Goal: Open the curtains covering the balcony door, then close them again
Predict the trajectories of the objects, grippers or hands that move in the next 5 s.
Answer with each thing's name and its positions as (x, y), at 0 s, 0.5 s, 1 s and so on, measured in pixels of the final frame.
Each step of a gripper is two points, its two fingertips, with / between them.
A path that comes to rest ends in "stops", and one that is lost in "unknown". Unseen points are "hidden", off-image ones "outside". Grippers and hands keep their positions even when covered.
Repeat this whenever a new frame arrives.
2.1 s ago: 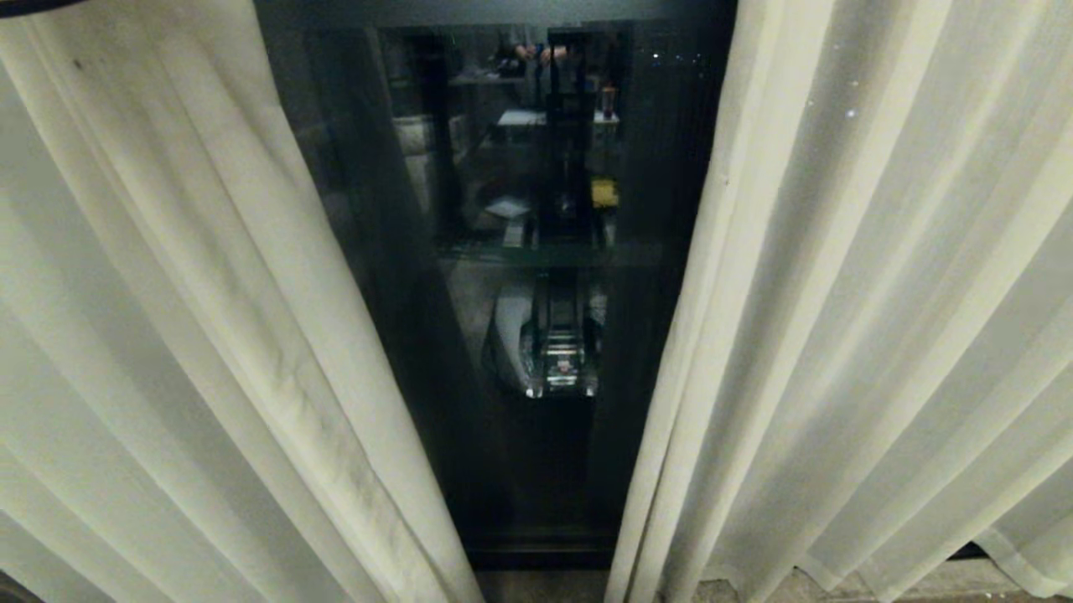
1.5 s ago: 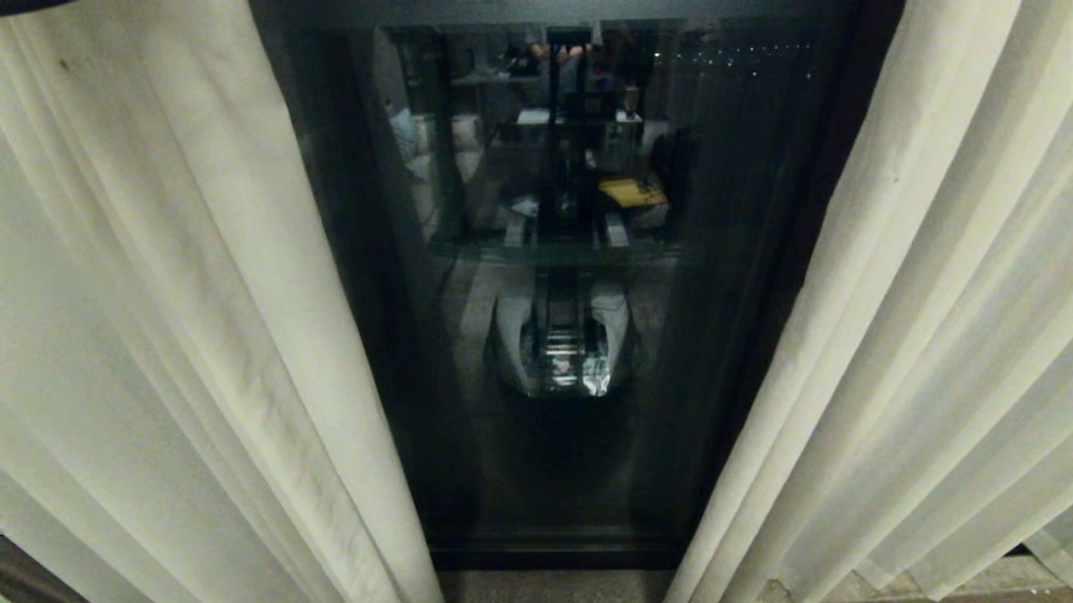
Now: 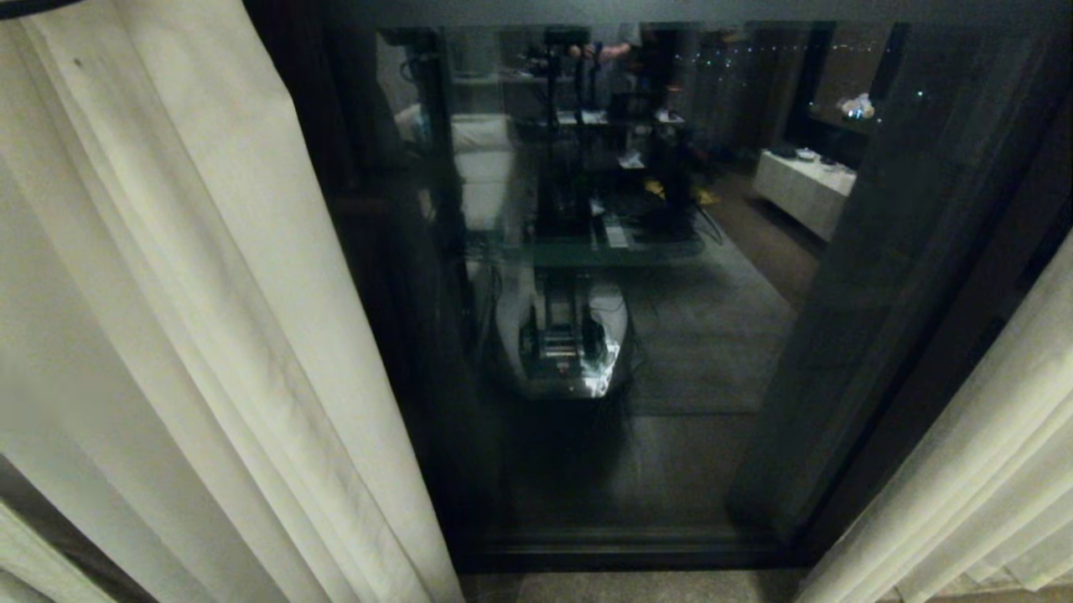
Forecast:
white sheer curtain: (183, 320) (170, 317) (170, 318) (169, 319) (161, 326) (146, 336) (131, 355) (115, 395) (102, 427) stops

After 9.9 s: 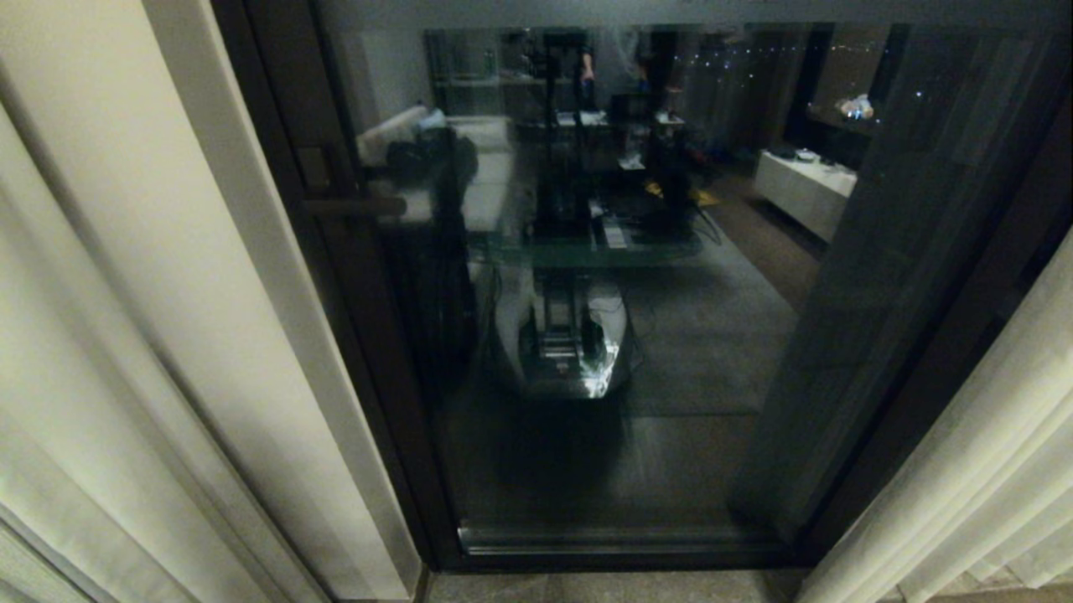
white sheer curtain: (102, 422) (99, 429) (94, 450) (84, 484) (77, 500) stops
white sheer curtain: (986, 471) (982, 462) (973, 434) (954, 384) (941, 360) stops

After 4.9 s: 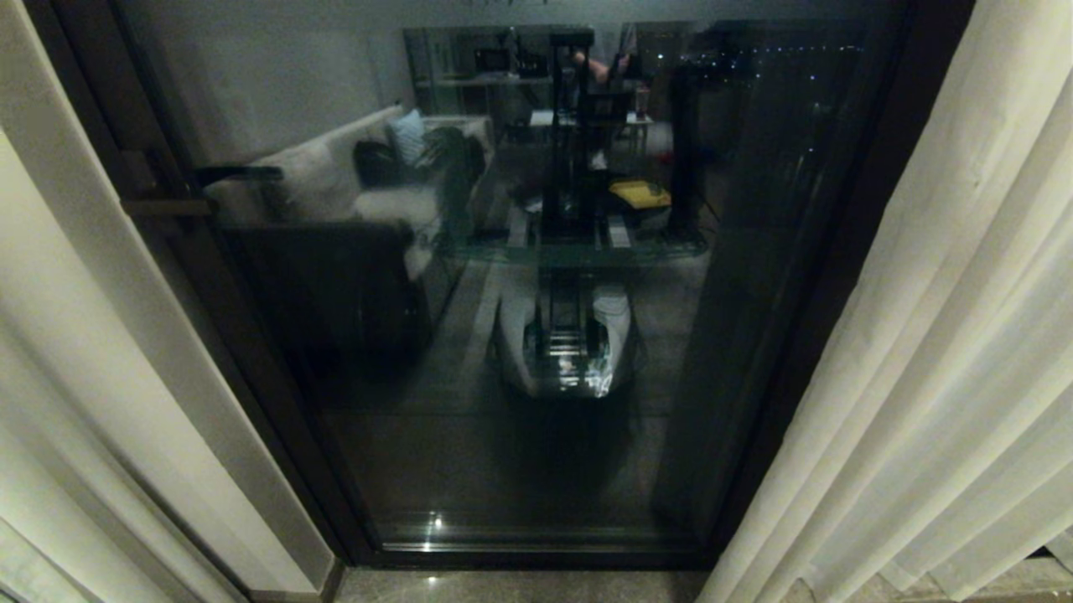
right gripper: outside outside (995, 21)/(1015, 5) (969, 32)/(982, 15) (948, 41)/(956, 23) (945, 43)/(953, 27) (969, 29)/(977, 16) (991, 10)/(999, 3) outside outside outside

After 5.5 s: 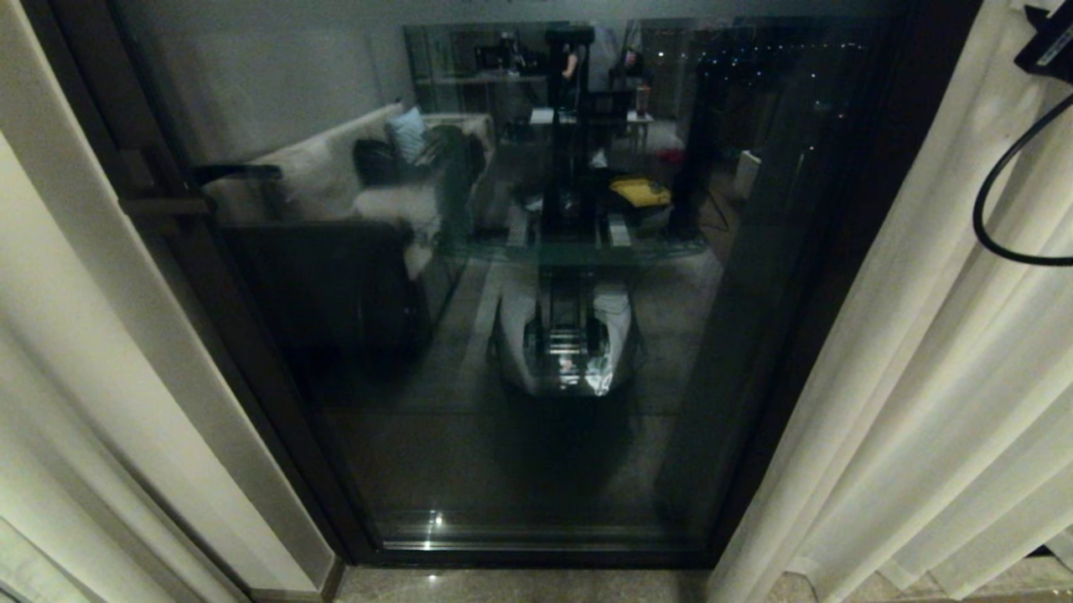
white sheer curtain: (75, 501) (74, 502) (69, 523) (61, 537) (52, 549) (43, 557) (35, 563) (26, 571) (15, 579) hidden hidden
white sheer curtain: (941, 362) (934, 362) (922, 368) (915, 360) (917, 357) (922, 351) (927, 345) (923, 343) (919, 339) (913, 332) (905, 325)
right gripper: (1011, 7)/(1018, 0) (1005, 5)/(1011, 0) (1011, 7)/(1018, 0) (1018, 3)/(1024, 0) (1018, 3)/(1024, 0) (1025, 4)/(1031, 0) (1033, 5)/(1040, 0) (1039, 7)/(1045, 0) (1047, 4)/(1053, 0) outside outside

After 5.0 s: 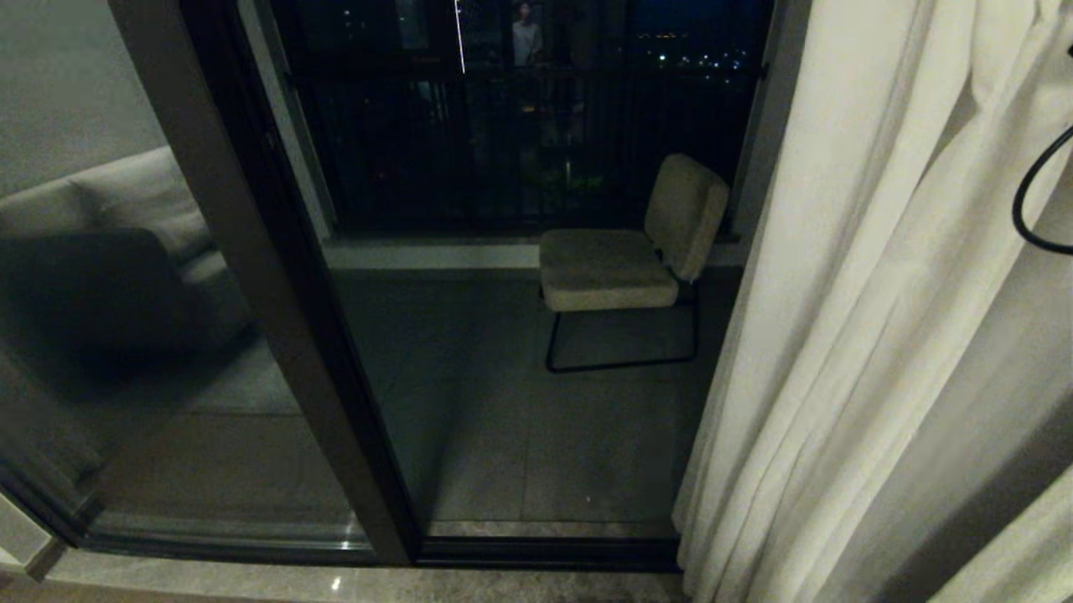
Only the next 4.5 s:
white sheer curtain: (905, 325) (880, 318) (858, 314) (859, 314) (863, 316) (867, 317) (870, 318) (870, 318) (866, 318) (860, 317)

